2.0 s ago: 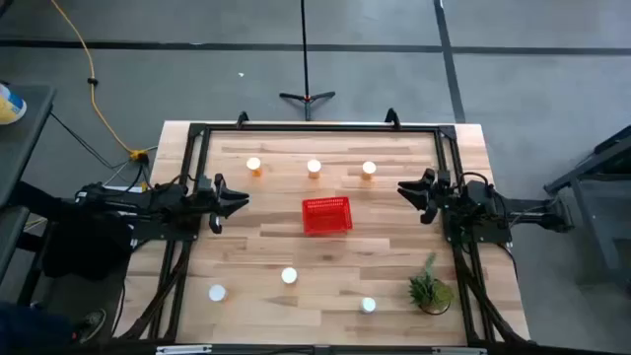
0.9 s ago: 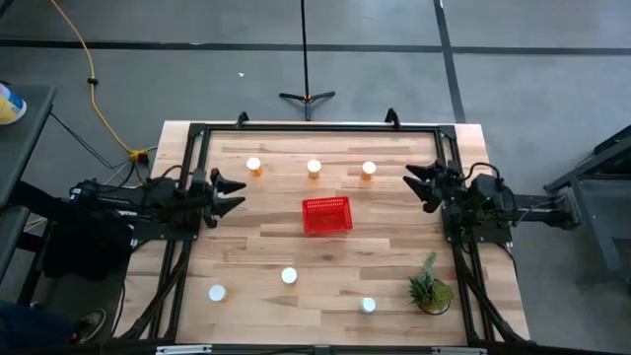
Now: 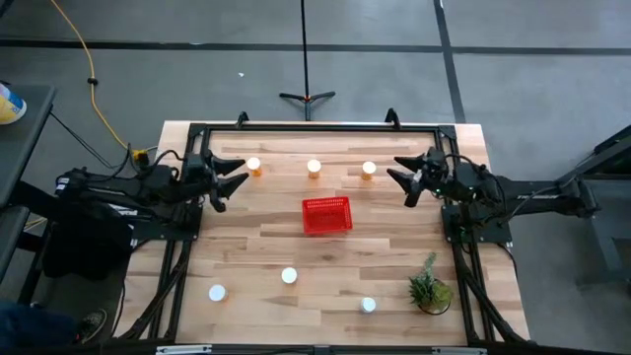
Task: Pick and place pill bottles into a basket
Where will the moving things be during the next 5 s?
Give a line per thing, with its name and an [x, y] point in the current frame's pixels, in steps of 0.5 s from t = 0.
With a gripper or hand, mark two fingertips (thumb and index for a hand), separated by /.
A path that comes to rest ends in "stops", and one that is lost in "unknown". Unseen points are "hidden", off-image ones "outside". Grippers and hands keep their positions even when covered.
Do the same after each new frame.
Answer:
robot's left gripper: [247, 161]/[251, 175] [243, 151]/[250, 163] [243, 151]/[249, 162] [244, 152]/[250, 163] [244, 152]/[250, 163] [244, 152]/[250, 163] [244, 152]/[250, 163] [244, 152]/[250, 163] [244, 152]/[250, 163] [244, 152]/[250, 163] [247, 157]/[252, 169]
robot's right gripper: [386, 170]/[392, 159] [383, 162]/[391, 154] [375, 166]/[387, 156] [374, 157]/[387, 145] [366, 157]/[378, 140] [357, 157]/[369, 141] [354, 145]/[370, 133] [355, 158]/[373, 148] [355, 162]/[373, 152] [357, 164]/[375, 155] [355, 168]/[373, 161]

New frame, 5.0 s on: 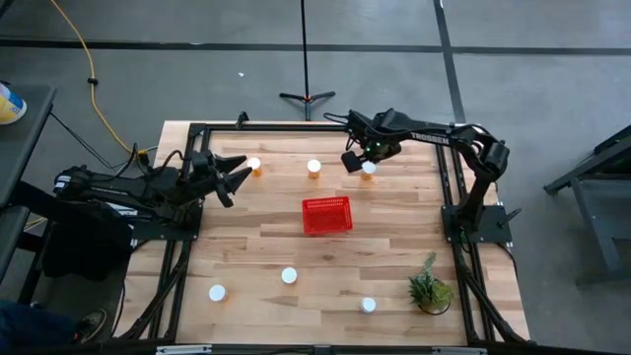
hand on the left: outside outside outside outside [43, 329]/[52, 337] [49, 322]/[60, 332] stops
hand on the right: outside outside outside outside [39, 335]/[50, 332] [44, 329]/[56, 324] stops
robot's right gripper: [355, 168]/[373, 161] [355, 161]/[375, 155] [353, 167]/[373, 162] [357, 172]/[377, 165] [356, 177]/[373, 169] [358, 178]/[375, 168] [357, 178]/[374, 168] [356, 176]/[372, 166] [357, 178]/[371, 166] stops

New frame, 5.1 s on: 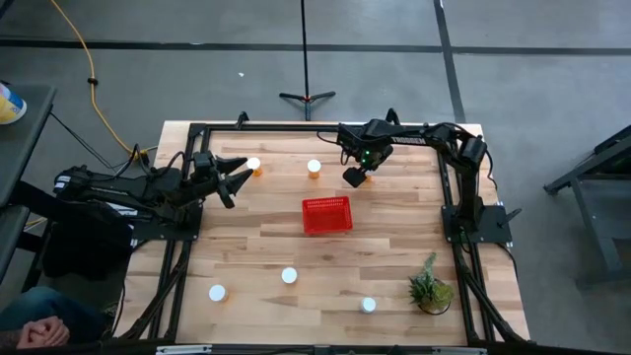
orange pill bottle with white cap: [368, 173] [368, 173] [368, 172] [369, 172] [369, 171] [359, 169] [344, 178] [335, 185] [331, 197] [327, 205] [324, 209]
robot's right gripper: [361, 179]/[372, 169] [362, 178]/[372, 169] [364, 177]/[371, 170] [366, 179]/[374, 171] [367, 179]/[375, 172] [348, 176]/[356, 167] [335, 188]/[344, 180] [325, 194]/[335, 186] [324, 204]/[333, 196] [319, 210]/[328, 202] [316, 214]/[325, 206]

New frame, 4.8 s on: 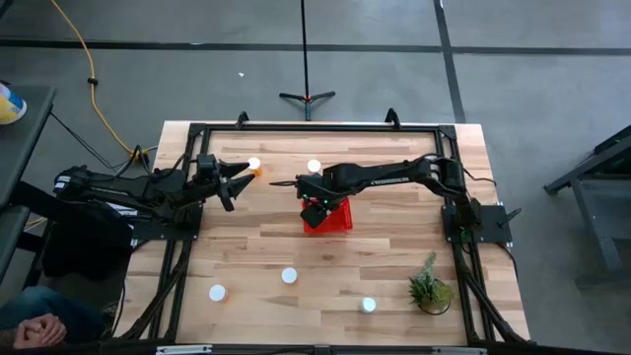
robot's right gripper: [318, 213]/[328, 205] [315, 214]/[326, 204] [314, 211]/[325, 201] [299, 188]/[308, 177] [301, 183]/[304, 164] [306, 171]/[308, 152] [308, 173]/[309, 155] [309, 175]/[308, 157] [312, 177]/[311, 159] stops

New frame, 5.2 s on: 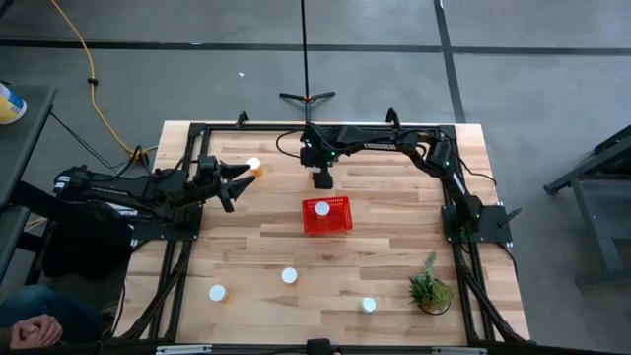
orange pill bottle with white cap: [315, 172] [315, 172] [313, 171] [313, 171] [312, 170] [310, 166] [307, 163] [307, 166] [307, 169] [308, 174] [308, 186]
robot's right gripper: [312, 178]/[312, 163] [312, 177]/[312, 164] [310, 177]/[310, 164] [310, 175]/[310, 166] [310, 174]/[311, 164] [307, 170]/[308, 160] [304, 171]/[305, 161] [305, 175]/[306, 166] [303, 176]/[303, 167] [306, 184]/[306, 175] [307, 196]/[307, 186]

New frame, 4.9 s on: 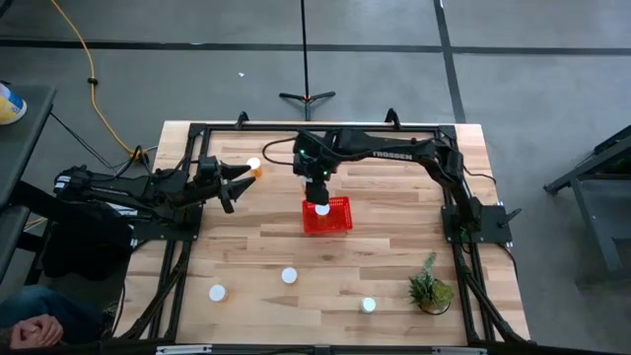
orange pill bottle with white cap: [308, 182] [309, 198] [309, 206] [309, 212] [310, 219] [309, 217] [309, 216] [309, 217] [310, 220] stops
robot's right gripper: [306, 193]/[307, 183] [307, 211]/[307, 200] [308, 217]/[309, 206] [307, 218]/[307, 207] [307, 224]/[308, 212] [307, 222]/[308, 212] [306, 221]/[306, 211] [307, 220]/[308, 210] [308, 228]/[309, 218] [310, 231]/[311, 221] [311, 233]/[313, 219]

